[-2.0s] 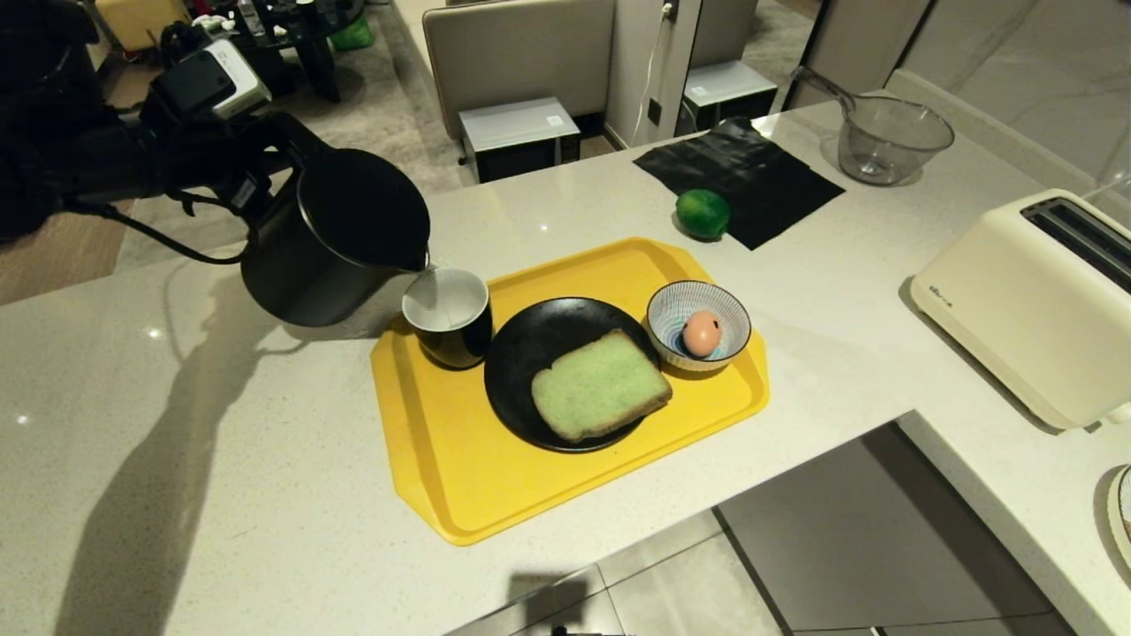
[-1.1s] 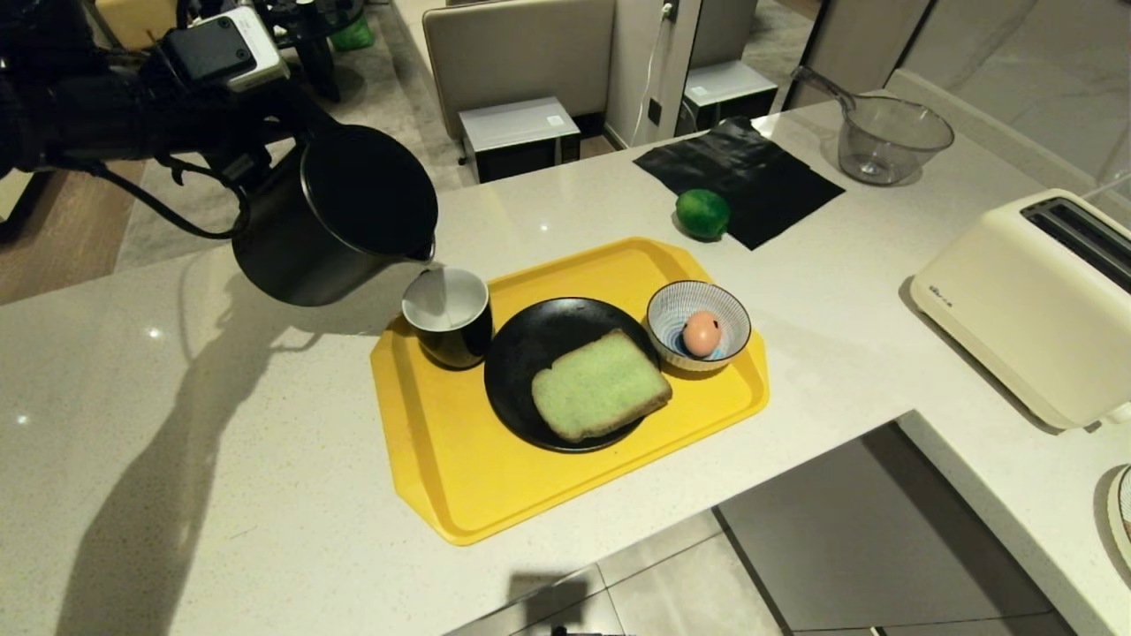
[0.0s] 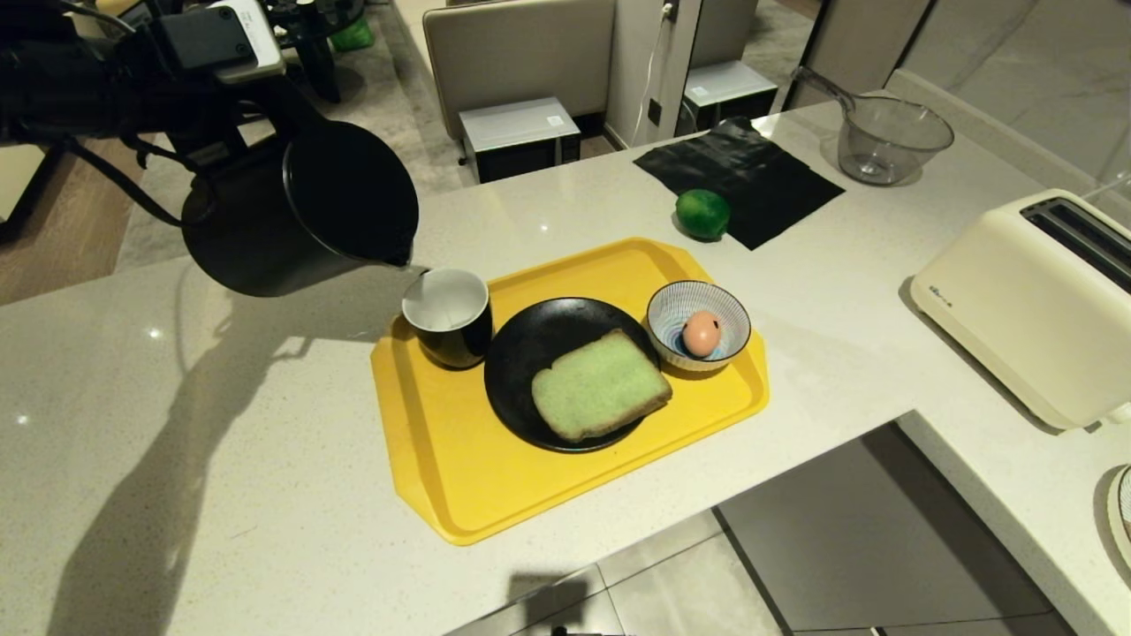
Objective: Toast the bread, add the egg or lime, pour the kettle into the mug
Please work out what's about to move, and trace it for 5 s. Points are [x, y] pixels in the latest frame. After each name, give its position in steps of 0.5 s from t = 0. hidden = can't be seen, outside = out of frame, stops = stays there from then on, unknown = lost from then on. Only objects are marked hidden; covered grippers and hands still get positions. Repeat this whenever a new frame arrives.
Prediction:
black electric kettle: [297, 201] [310, 207] [307, 209] [307, 209] [313, 204] [259, 196] [239, 196] [209, 189] [149, 170] [147, 175] [150, 223]
robot's left gripper: [280, 80] [293, 84] [296, 85] [294, 86] [299, 85] [228, 63] [197, 72] [93, 79] [34, 93] [55, 129] [60, 153]

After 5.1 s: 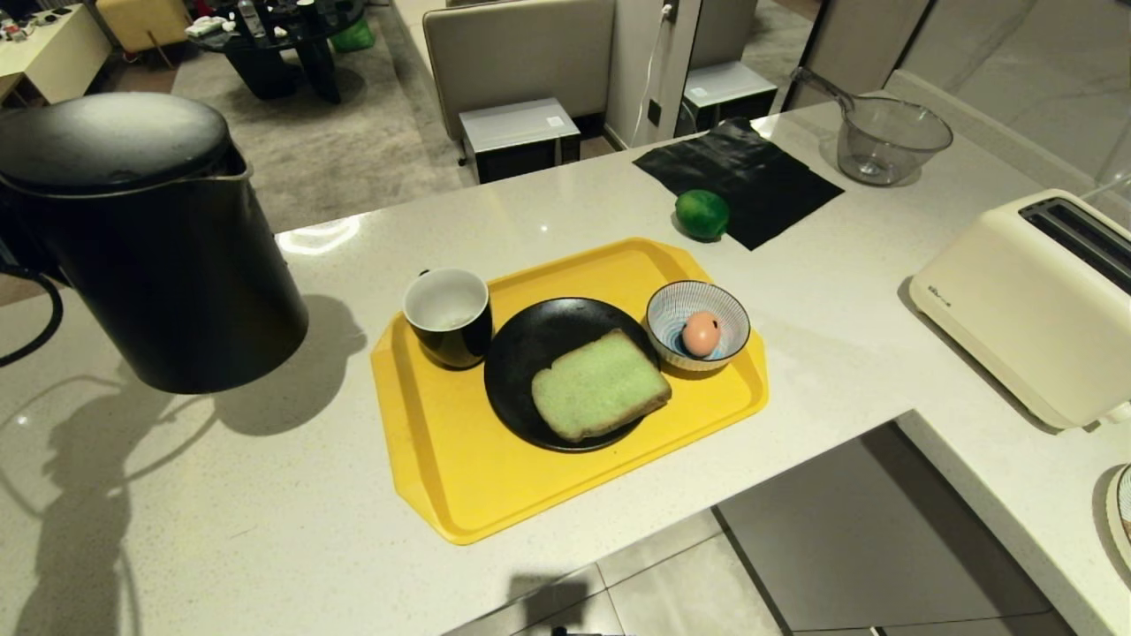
black electric kettle: [150, 238] [158, 306] [172, 324] [177, 336] [169, 340] [164, 341] [171, 341] [182, 341] [188, 341] stops
robot's left gripper: [65, 175] [86, 253] [104, 273] [113, 283] [106, 294] [101, 297] [101, 299] [106, 320] [85, 351] [37, 339] outside

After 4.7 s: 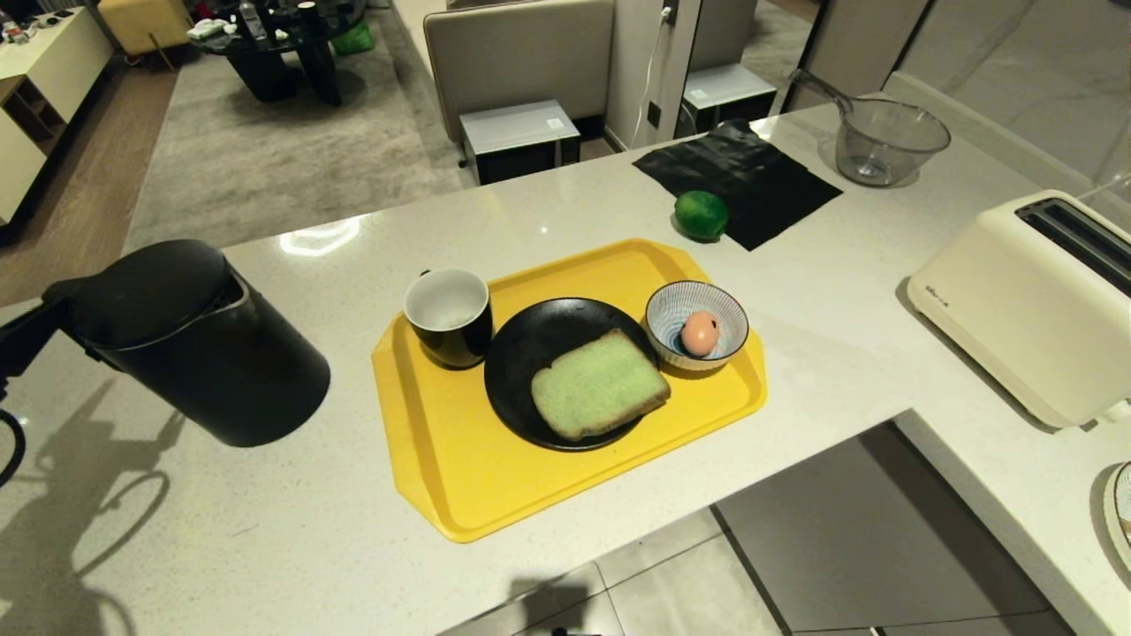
robot's left gripper: [14, 314] outside [4, 202] outside outside outside outside outside outside stops

